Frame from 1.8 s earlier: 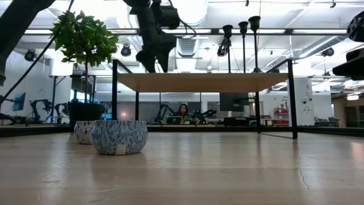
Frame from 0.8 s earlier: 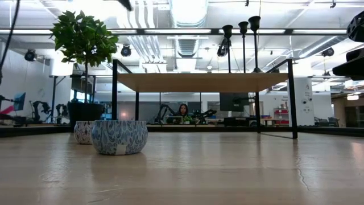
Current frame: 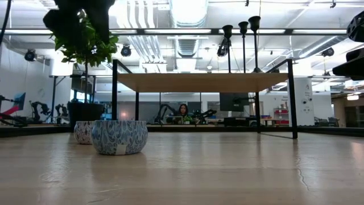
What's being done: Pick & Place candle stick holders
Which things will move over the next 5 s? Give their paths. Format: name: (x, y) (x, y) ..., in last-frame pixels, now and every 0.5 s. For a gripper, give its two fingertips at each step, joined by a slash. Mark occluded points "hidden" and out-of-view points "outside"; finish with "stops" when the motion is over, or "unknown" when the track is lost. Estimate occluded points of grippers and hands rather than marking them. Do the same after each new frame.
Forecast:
robot's left gripper: (90, 56)/(111, 44) (77, 76)/(84, 60) (90, 86)/(91, 69) (87, 91)/(88, 74) (88, 101)/(88, 86) (91, 105)/(97, 91) (98, 118)/(106, 110) (99, 132)/(105, 129) (99, 141)/(102, 141) (101, 144)/(103, 145) (102, 144)/(105, 144)

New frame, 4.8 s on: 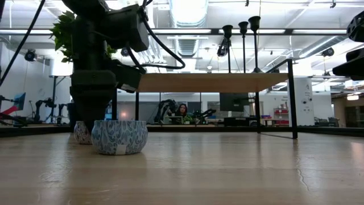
pink patterned candle holder: (91, 133) (92, 129) (93, 126) (94, 123) (93, 112) (92, 101) (91, 90) (100, 58) (124, 26) (142, 36) (147, 47)
wooden shelf with black frame: (203, 89) (203, 89) (203, 89) (203, 89) (206, 90) (209, 90) stops
robot's left gripper: (102, 144)/(104, 144) (103, 144)/(106, 144) (103, 144)/(106, 144) (105, 135)/(108, 133) (121, 116)/(125, 111) (106, 115)/(109, 113) (96, 105)/(101, 98) (104, 76)/(113, 58) (131, 47)/(137, 22) (148, 52)/(152, 37) (153, 61)/(155, 50)

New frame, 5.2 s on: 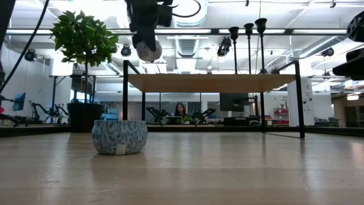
pink patterned candle holder: (149, 50) (154, 60) (155, 65) (154, 68) (153, 71) (151, 75) stops
robot's left gripper: (155, 62)/(157, 53) (159, 72)/(161, 66) (160, 75)/(162, 70) (158, 76)/(160, 72) (155, 84)/(157, 80) (155, 84)/(158, 80) (155, 86)/(159, 83) (156, 86)/(161, 82) (151, 84)/(157, 80) (151, 71)/(158, 65) (150, 35)/(146, 13)

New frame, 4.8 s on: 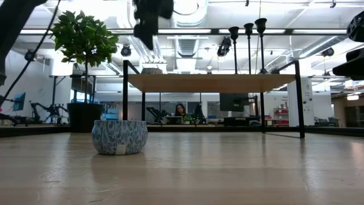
robot's left gripper: (153, 51)/(157, 37) (131, 34)/(116, 6) (140, 67)/(138, 39) (131, 106)/(153, 78) (128, 89)/(147, 54) (129, 82)/(127, 47) (129, 113)/(120, 104) (126, 126)/(118, 126) (126, 148)/(121, 154) (127, 156)/(122, 166) (129, 157)/(126, 164)

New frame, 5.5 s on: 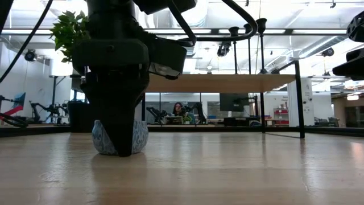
blue patterned candle holder: (120, 137) (124, 126) (152, 46) (158, 39) (163, 38) (167, 37) (170, 57) (171, 64) (171, 68) stops
robot's left gripper: (128, 157)/(127, 164) (130, 150)/(130, 153) (157, 72)/(162, 52) (179, 37)/(187, 15) (172, 42)/(177, 24) (173, 52)/(173, 40) (175, 71)/(175, 64) (176, 76)/(175, 72) (176, 82)/(175, 78) stops

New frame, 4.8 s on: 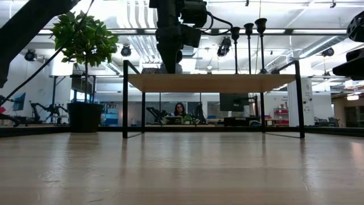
robot's left gripper: (175, 83)/(174, 80) (176, 84)/(175, 79) (176, 84)/(175, 78) (175, 81)/(174, 76) (177, 70)/(175, 64) (186, 29)/(184, 18) outside outside outside outside outside

